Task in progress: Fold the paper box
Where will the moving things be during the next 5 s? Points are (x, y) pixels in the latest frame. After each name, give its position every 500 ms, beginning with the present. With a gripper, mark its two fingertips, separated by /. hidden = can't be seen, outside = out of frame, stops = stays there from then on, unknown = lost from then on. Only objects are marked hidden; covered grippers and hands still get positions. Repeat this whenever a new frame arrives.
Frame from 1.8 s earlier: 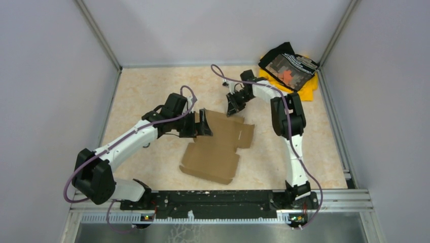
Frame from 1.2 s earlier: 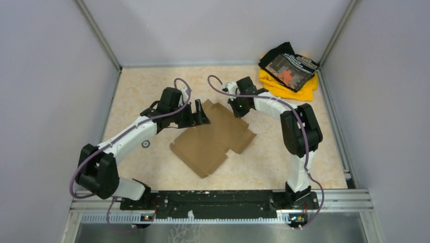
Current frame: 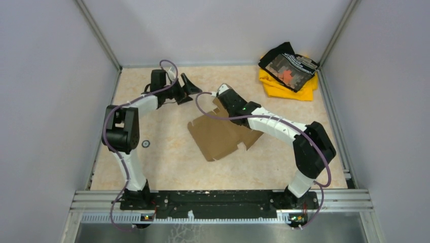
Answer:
brown cardboard box blank: (222, 129) (221, 127) (220, 127) (217, 131) (219, 132) (220, 135) (221, 136) stops
robot's left gripper: (192, 98)/(201, 91) (200, 95)/(204, 90) (206, 91)/(210, 89) (211, 103)/(215, 101) (210, 104)/(214, 102) (210, 108)/(213, 107) (209, 110)/(212, 111) (209, 116)/(212, 116) (211, 116)/(214, 117) stops
robot's right gripper: (247, 107)/(247, 106) (243, 108)/(243, 107) (241, 107)/(241, 107) (239, 110)/(239, 109) (241, 111)/(241, 111) (241, 115)/(241, 115) (239, 116)/(239, 115) (238, 118)/(238, 118) stops

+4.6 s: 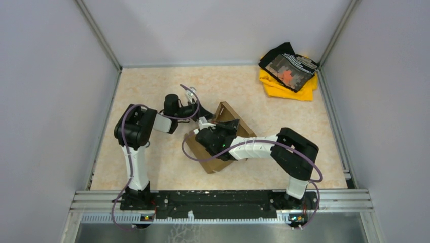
robot's left gripper: (211, 114)/(215, 116) (211, 114)/(214, 118) (209, 114)/(212, 117) (206, 113)/(209, 117) (204, 111)/(205, 112) (205, 111)/(206, 112) (207, 112)/(209, 114) (206, 108)/(208, 110) (206, 104)/(208, 105) (201, 101)/(204, 101) (205, 105)/(207, 106)

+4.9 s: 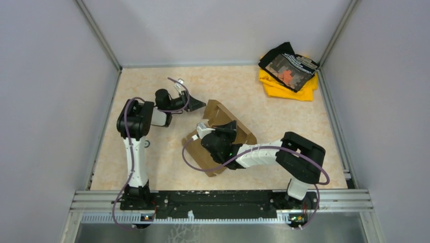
robot's left gripper: (204, 104)/(206, 104) (206, 111)/(208, 112) (207, 113)/(208, 115) (207, 115)/(208, 117) (207, 118)/(208, 120) (208, 120)/(209, 122) (209, 120)/(210, 122) (209, 119)/(210, 122) (208, 117)/(210, 119) (197, 99)/(203, 100) (182, 111)/(189, 110)
robot's right gripper: (234, 120)/(234, 120) (236, 118)/(236, 118) (236, 119)/(236, 118) (234, 121)/(234, 121) (233, 122)/(233, 122) (233, 122)/(233, 122) (232, 121)/(232, 121) (227, 120)/(229, 114) (229, 108)/(234, 105) (222, 129)/(227, 124) (212, 130)/(218, 125)

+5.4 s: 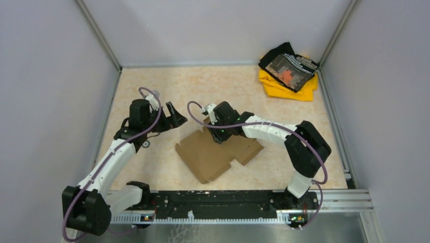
brown cardboard box blank: (218, 146) (216, 143) (216, 132) (216, 132) (214, 125) (212, 118) (209, 120) (208, 125) (207, 124) (207, 119) (207, 114)
robot's left gripper: (173, 123)/(186, 119) (169, 137)/(183, 131) (172, 149)/(184, 141) (182, 148)/(194, 139) (196, 136)/(197, 135) (199, 109)/(199, 109) (193, 105)/(193, 105) (195, 110)/(195, 110) (200, 108)/(200, 108) (204, 99)/(204, 99) (208, 99)/(208, 99)
robot's right gripper: (215, 141)/(219, 136) (216, 142)/(221, 138) (217, 132)/(222, 130) (217, 132)/(222, 130) (216, 132)/(221, 130) (218, 134)/(224, 132) (238, 119)/(244, 118) (242, 122)/(248, 122) (239, 110)/(245, 109) (238, 108)/(243, 107) (244, 109)/(249, 110)

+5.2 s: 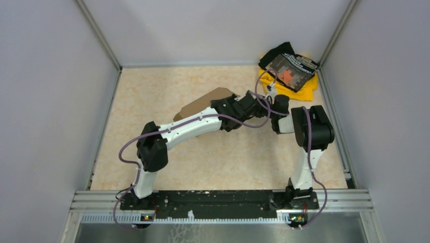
brown cardboard box blank: (207, 112) (209, 118) (212, 124) (209, 119) (213, 119) (214, 130) (211, 130) (207, 129) stops
robot's left gripper: (212, 102)/(212, 102) (219, 112)/(219, 112) (215, 122)/(215, 122) (211, 111)/(211, 111) (214, 109)/(214, 109) (219, 110)/(220, 111) (219, 108)/(221, 109) (171, 102)/(190, 107) (171, 104)/(187, 102) (173, 106)/(188, 102) (174, 109)/(188, 104)
robot's right gripper: (242, 107)/(245, 108) (239, 106)/(242, 107) (240, 112)/(242, 113) (242, 112)/(245, 112) (229, 122)/(231, 123) (224, 122)/(226, 123) (220, 121)/(222, 122) (220, 116)/(230, 117) (221, 123)/(233, 124) (222, 124)/(235, 121) (223, 134)/(235, 132)

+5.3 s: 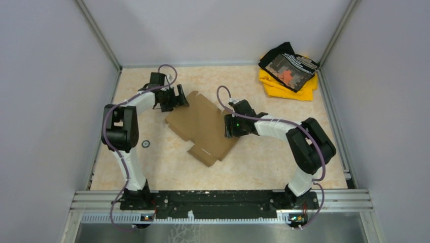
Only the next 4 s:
brown cardboard box blank: (204, 128) (203, 128) (201, 127) (200, 123) (201, 119) (201, 120) (202, 122) (208, 120) (210, 115)
robot's left gripper: (174, 109)/(188, 105) (180, 109)/(191, 105) (185, 108)/(189, 106) (194, 94)/(199, 94) (197, 89)/(203, 91) (202, 84)/(207, 89) (207, 88)/(212, 93) (216, 95)/(221, 99) (220, 93)/(224, 97)
robot's right gripper: (225, 136)/(235, 134) (225, 134)/(233, 132) (223, 132)/(231, 131) (219, 133)/(228, 131) (233, 117)/(241, 118) (238, 118)/(245, 119) (239, 118)/(245, 120) (240, 119)/(244, 120) (239, 122)/(243, 124)

